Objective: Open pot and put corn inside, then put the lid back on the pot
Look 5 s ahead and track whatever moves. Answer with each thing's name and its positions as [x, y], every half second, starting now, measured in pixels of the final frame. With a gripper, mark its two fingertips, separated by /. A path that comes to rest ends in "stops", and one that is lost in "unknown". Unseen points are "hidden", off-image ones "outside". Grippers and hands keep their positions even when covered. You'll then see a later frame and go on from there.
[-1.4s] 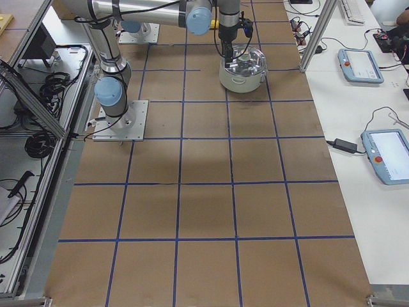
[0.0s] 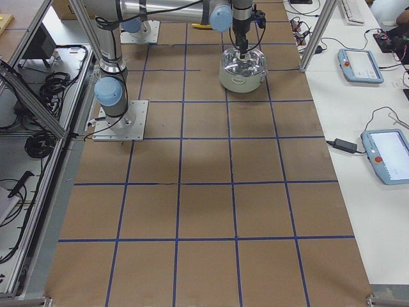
glass pot lid: [243, 61] [243, 61] [243, 61] [243, 61] [243, 61] [244, 58] [243, 56] [234, 60] [225, 64] [221, 66] [220, 66]
left gripper: [243, 58]/[242, 52] [245, 58]/[243, 52] [246, 58]/[244, 52] [247, 58]/[245, 52] [247, 56]/[245, 54] [247, 53]/[245, 50] [245, 50]/[244, 47] [236, 55]/[235, 52] [227, 59]/[225, 56] [223, 61]/[222, 58] [222, 61]/[221, 58]

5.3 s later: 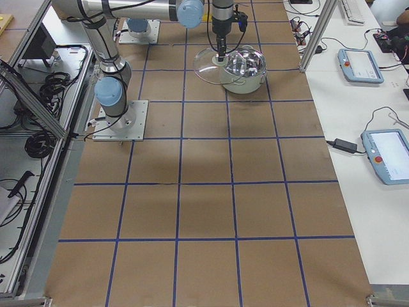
glass pot lid: [220, 66] [220, 66] [221, 66] [221, 67] [221, 67] [222, 67] [222, 67] [228, 62] [235, 60] [243, 57] [245, 59]
yellow corn cob: [207, 19] [221, 27] [235, 35] [243, 46] [245, 52] [244, 60] [244, 68] stops
left gripper: [221, 61]/[220, 58] [222, 61]/[221, 58] [222, 61]/[222, 58] [222, 61]/[222, 58] [223, 61]/[222, 58] [223, 61]/[222, 58] [224, 61]/[223, 58] [230, 57]/[229, 54] [238, 55]/[237, 52] [246, 52]/[245, 50] [248, 55]/[247, 52]
right gripper: [209, 20]/[209, 17] [224, 28]/[223, 24] [238, 36]/[238, 32] [245, 47]/[245, 43] [248, 50]/[247, 46] [248, 49]/[247, 44] [249, 47]/[248, 42] [244, 31]/[243, 27] outside outside outside

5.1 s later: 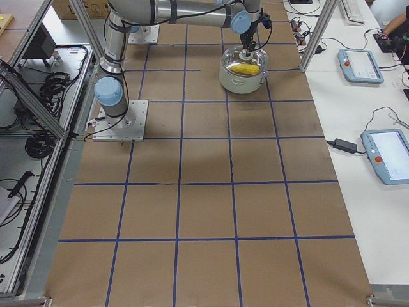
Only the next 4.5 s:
left gripper: [248, 56]/[247, 53] [247, 56]/[246, 54] [248, 57]/[246, 54] [248, 57]/[246, 54] [249, 57]/[246, 53] [251, 57]/[247, 52] [250, 55]/[245, 49] [243, 51]/[240, 45] [235, 54]/[233, 49] [227, 59]/[226, 54]

